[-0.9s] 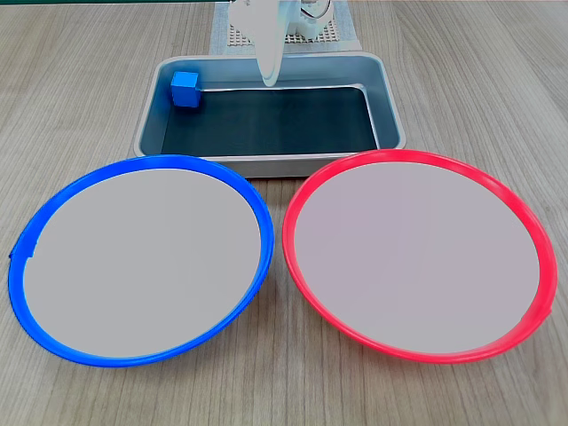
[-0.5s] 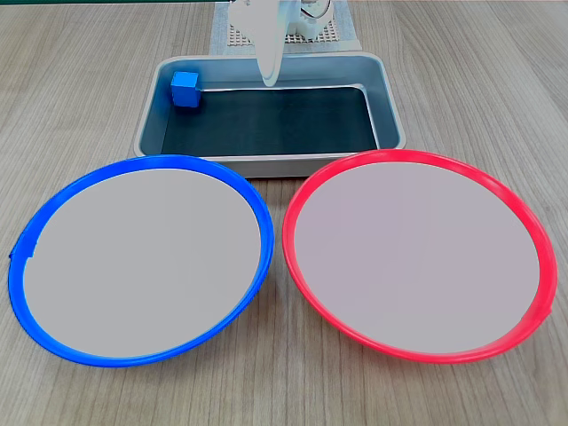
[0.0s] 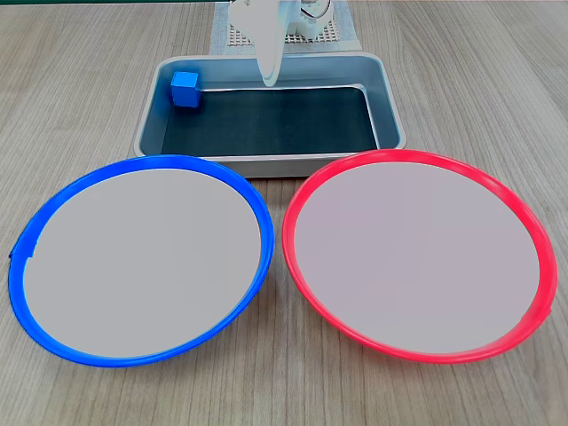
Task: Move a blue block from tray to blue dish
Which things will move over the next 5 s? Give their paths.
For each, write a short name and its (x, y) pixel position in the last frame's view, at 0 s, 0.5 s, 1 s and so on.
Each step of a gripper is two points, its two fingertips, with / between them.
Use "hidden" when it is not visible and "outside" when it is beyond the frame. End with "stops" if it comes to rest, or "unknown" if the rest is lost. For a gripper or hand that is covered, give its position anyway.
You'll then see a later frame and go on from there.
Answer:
blue block: (186, 90) (186, 90) (186, 90) (186, 90) (186, 90) (186, 90) (189, 94) (196, 104) (202, 119) (206, 126) (197, 123)
white robot gripper: (267, 78)/(270, 84) (278, 78)/(279, 84) outside (187, 65)/(191, 59) (187, 77)/(191, 68) (185, 88)/(189, 76) (187, 99)/(191, 83) (197, 113)/(200, 94) (196, 124)/(199, 105) (203, 133)/(204, 115) (191, 136)/(192, 119)

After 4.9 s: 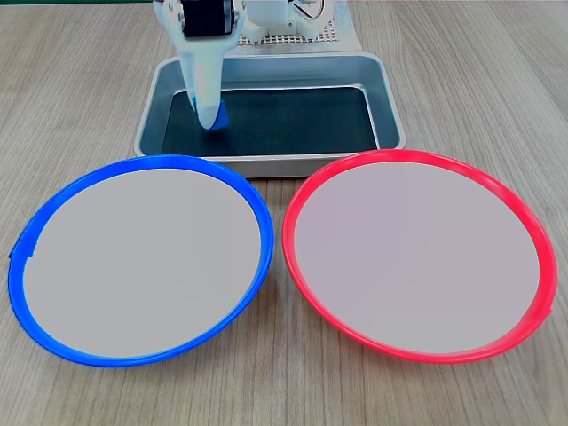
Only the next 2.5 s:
blue block: (210, 114) (144, 160) (129, 229) (168, 285) (170, 273) (170, 273)
white robot gripper: (207, 127)/(205, 110) (129, 174)/(139, 154) (106, 221)/(121, 197) (142, 249)/(154, 222) outside (254, 79)/(257, 85)

